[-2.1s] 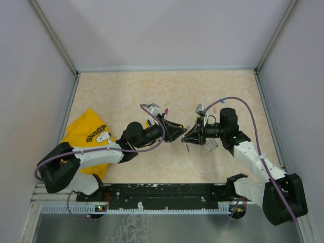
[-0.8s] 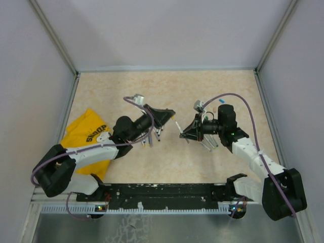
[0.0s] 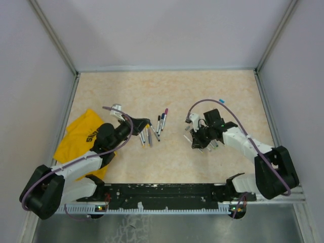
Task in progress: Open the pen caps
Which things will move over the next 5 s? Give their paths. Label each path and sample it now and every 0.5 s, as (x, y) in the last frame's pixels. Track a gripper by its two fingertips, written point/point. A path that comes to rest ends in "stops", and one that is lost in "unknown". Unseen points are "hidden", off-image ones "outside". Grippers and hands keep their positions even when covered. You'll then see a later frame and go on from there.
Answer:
yellow pen cap: (147, 125) (148, 129) (150, 132) (161, 135) (172, 136) (175, 133) (178, 129) stops
robot's left gripper: (148, 119)/(148, 119) (149, 124)/(149, 124) (151, 128)/(151, 128) (159, 132)/(159, 132) (175, 132)/(175, 132) (178, 126)/(179, 126) (178, 126)/(181, 127) (171, 122)/(178, 124) (156, 112)/(169, 117) (153, 110)/(166, 117) (153, 110)/(166, 117)
robot's right gripper: (193, 146)/(193, 146) (197, 148)/(198, 147) (197, 148)/(199, 145) (196, 145)/(198, 142) (196, 141)/(199, 137) (199, 137)/(203, 133) stops

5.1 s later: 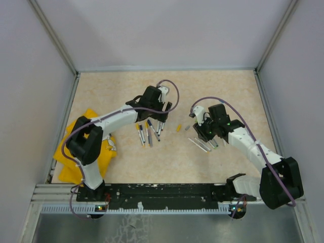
magenta pen cap: hidden hidden (167, 111) (168, 112) (170, 113) (173, 114) (172, 114) (172, 115) (170, 115) (168, 113) (165, 112)
robot's left gripper: (153, 111)/(166, 117) (158, 113)/(165, 116) (162, 117)/(163, 117) (164, 120)/(165, 120) (165, 120)/(167, 122) (167, 121)/(167, 122) (167, 122)/(167, 122) (165, 123)/(165, 123) (164, 123)/(164, 123) (164, 120)/(164, 120) (161, 123)/(161, 123)
robot's right gripper: (199, 137)/(202, 133) (199, 137)/(202, 133) (199, 137)/(202, 133) (199, 137)/(202, 133) (199, 137)/(202, 133) (199, 137)/(202, 133) (199, 137)/(202, 133) (198, 138)/(201, 134) (197, 137)/(200, 133) (193, 137)/(196, 133) (189, 136)/(191, 132)

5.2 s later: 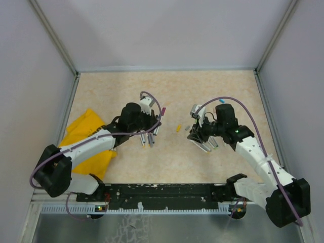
magenta pen cap: (164, 111) (162, 113) (162, 116) (167, 117) (173, 119) (175, 122) (174, 124) (174, 126) (174, 126) stops
white pen body with magenta tip: (159, 124) (161, 126) (163, 129) (170, 130) (177, 133) (178, 135) (179, 136) (180, 137) stops
robot's left gripper: (160, 123)/(160, 123) (160, 126)/(160, 126) (163, 129)/(163, 129) (170, 129)/(170, 129) (177, 131)/(177, 131) (176, 131)/(180, 134) (157, 125)/(166, 136) (157, 126)/(163, 138) (159, 127)/(163, 139) (161, 125)/(165, 137) (168, 121)/(170, 130)
robot's right gripper: (187, 137)/(189, 132) (184, 138)/(186, 133) (181, 137)/(183, 133) (177, 140)/(179, 132) (174, 142)/(176, 136) (175, 140)/(176, 139) (179, 139)/(179, 138) (180, 143)/(180, 142) stops

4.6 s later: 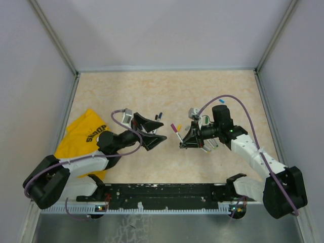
magenta pen cap: (174, 128) (174, 129) (174, 128) (174, 128) (173, 128) (169, 131) (168, 135) (170, 136) (171, 135) (170, 133) (143, 113)
robot's left gripper: (163, 123)/(166, 135) (171, 121)/(173, 129) (177, 127)/(177, 130) (178, 127)/(178, 130) (177, 127)/(177, 128) (173, 131)/(173, 132) (171, 133)/(171, 134) (172, 133)/(173, 134) (175, 134)/(175, 135) (171, 129)/(172, 130) (143, 108)/(144, 109)
robot's right gripper: (180, 145)/(179, 144) (179, 146)/(179, 145) (179, 146)/(179, 145) (179, 146)/(179, 145) (179, 146)/(179, 146) (179, 147)/(179, 140) (179, 149)/(179, 137) (176, 151)/(177, 139) (176, 149)/(176, 140) (175, 144)/(175, 143) (177, 148)/(177, 147)

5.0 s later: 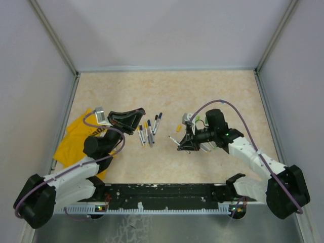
magenta pen cap: (141, 111) (145, 124) (146, 127) (147, 129) (149, 130) (151, 133) (155, 136) (160, 138) (165, 136) (170, 134) (173, 132)
white pen body with magenta tip: (179, 144) (191, 144) (194, 146) stops
robot's left gripper: (142, 108)/(143, 109) (146, 122)/(146, 122) (147, 126)/(148, 126) (148, 127)/(149, 128) (150, 128)/(151, 129) (152, 130)/(153, 131) (156, 133)/(156, 134) (161, 135)/(162, 136) (165, 135)/(166, 136) (172, 129)/(173, 130) (171, 129)/(173, 129)
robot's right gripper: (177, 148)/(177, 147) (190, 147)/(191, 146) (194, 150)/(195, 150) (196, 150)/(196, 149) (196, 150)/(197, 148) (195, 150)/(197, 147) (195, 149)/(196, 146) (194, 148)/(195, 145) (194, 146)/(196, 143) (196, 144)/(198, 141) (196, 143)/(198, 140)

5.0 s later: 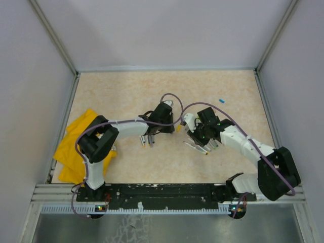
robot's left gripper: (171, 129)/(174, 129) (166, 130)/(173, 130) (162, 123)/(172, 125) (152, 115)/(166, 120) (143, 110)/(159, 116) (145, 111)/(160, 117) (146, 111)/(161, 117) (147, 112)/(161, 118) (148, 111)/(161, 117) stops

